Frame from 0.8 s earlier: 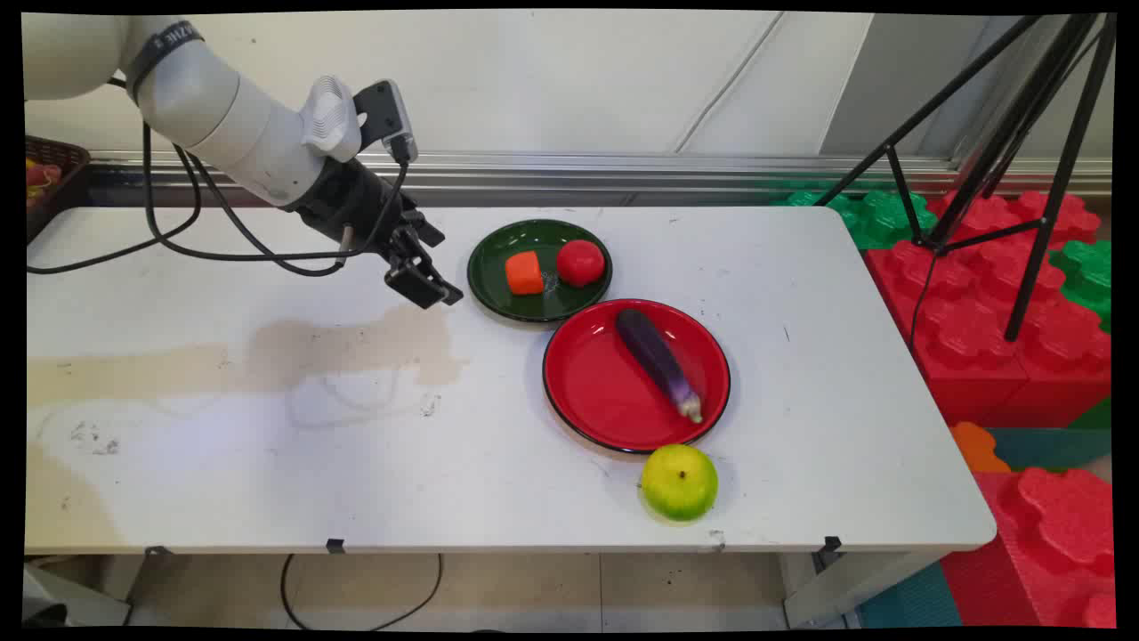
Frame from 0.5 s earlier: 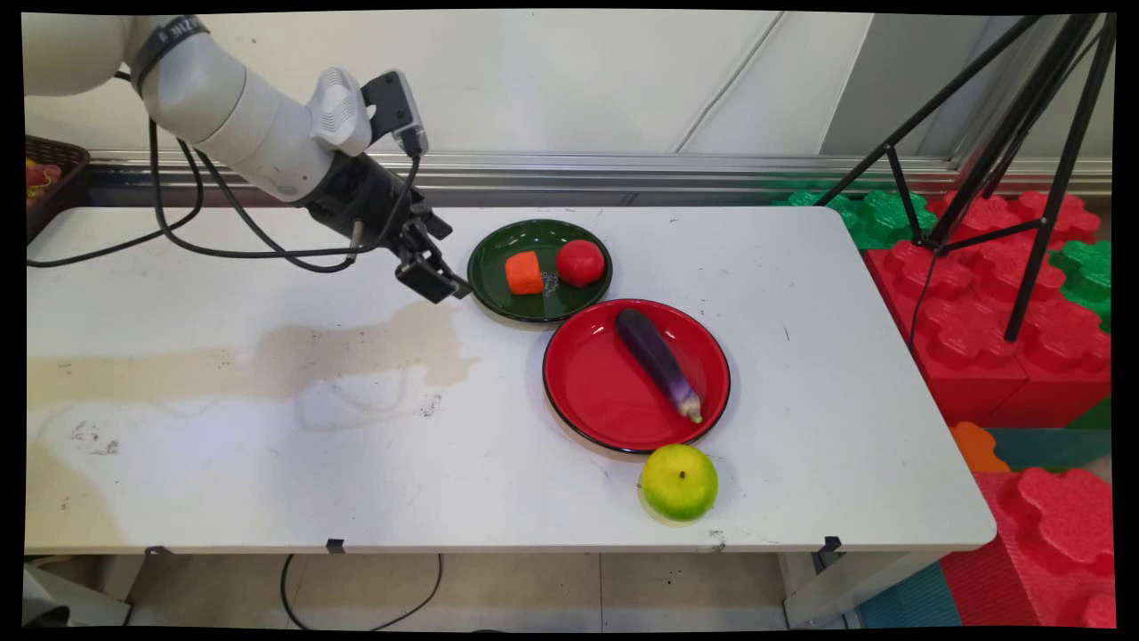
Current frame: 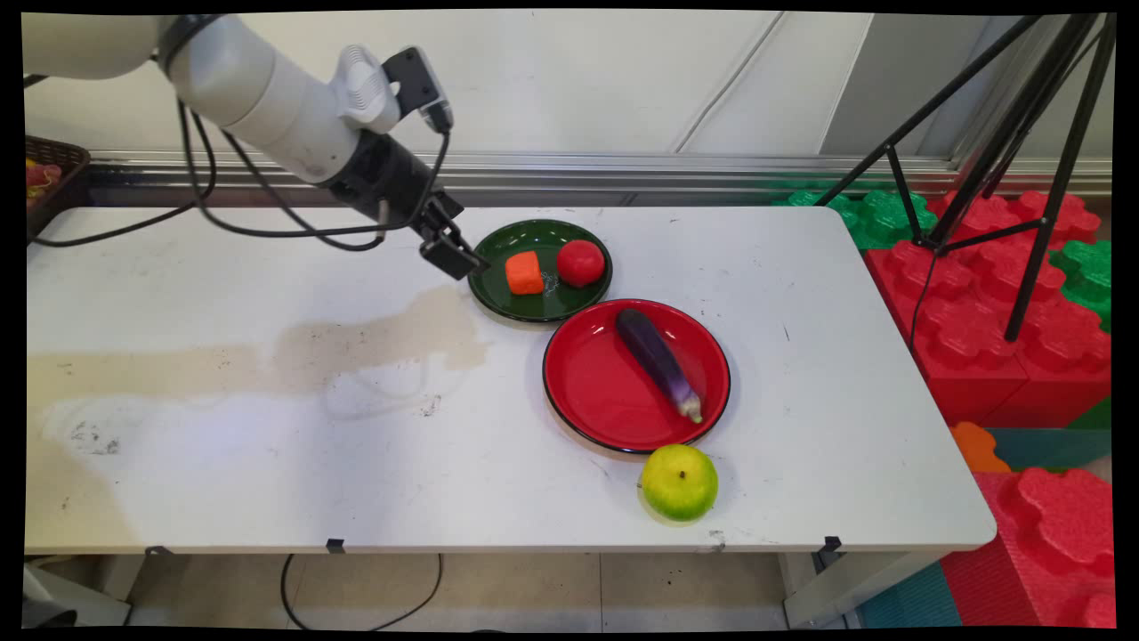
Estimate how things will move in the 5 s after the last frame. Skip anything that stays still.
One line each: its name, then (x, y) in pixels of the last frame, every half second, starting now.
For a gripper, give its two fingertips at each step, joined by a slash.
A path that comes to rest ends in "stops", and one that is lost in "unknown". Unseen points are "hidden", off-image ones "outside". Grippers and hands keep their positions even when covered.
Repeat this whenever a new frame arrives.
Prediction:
orange carrot piece: (523, 272) (523, 272) (523, 272) (523, 272) (523, 272) (523, 272) (523, 272) (517, 268) (506, 255) (497, 226) (505, 241)
black robot gripper: (479, 269)/(461, 210) (504, 264)/(484, 212) (514, 274)/(498, 225) (524, 286)/(512, 239) (534, 297)/(525, 253) (537, 297)/(529, 253) (536, 293)/(530, 264) (528, 287)/(523, 260) (518, 274)/(513, 247) (508, 246)/(502, 219) (517, 263)/(510, 235)

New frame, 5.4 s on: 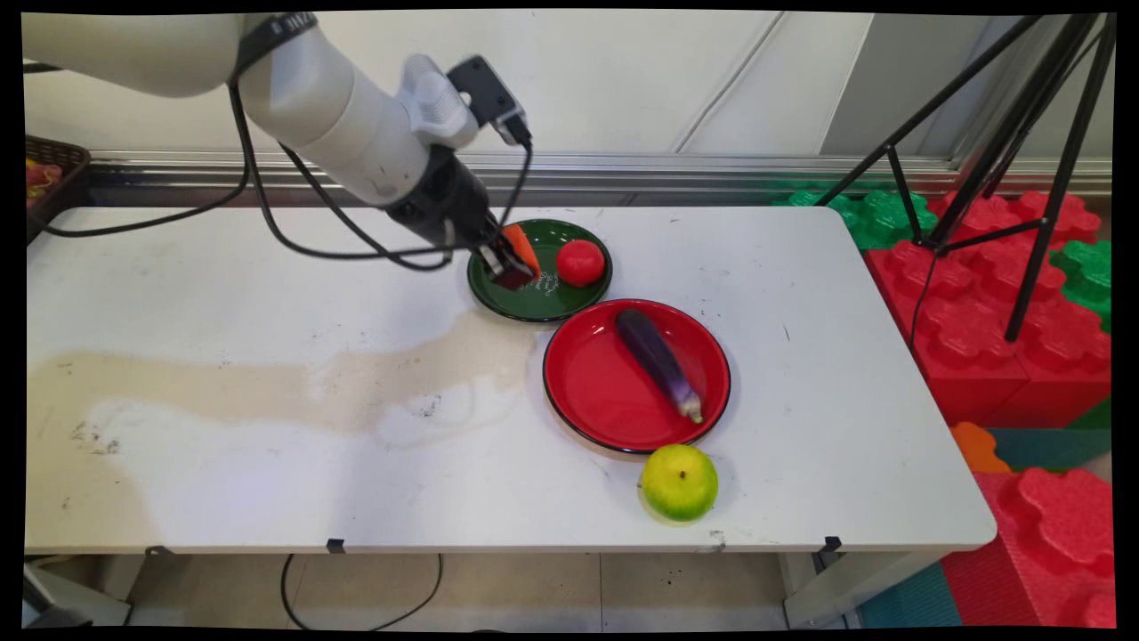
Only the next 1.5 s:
orange carrot piece: (513, 255) (546, 296) (573, 336) (600, 372)
black robot gripper: (525, 280)/(518, 251) (558, 323)/(551, 293) (586, 362)/(578, 332) (612, 397)/(605, 366)

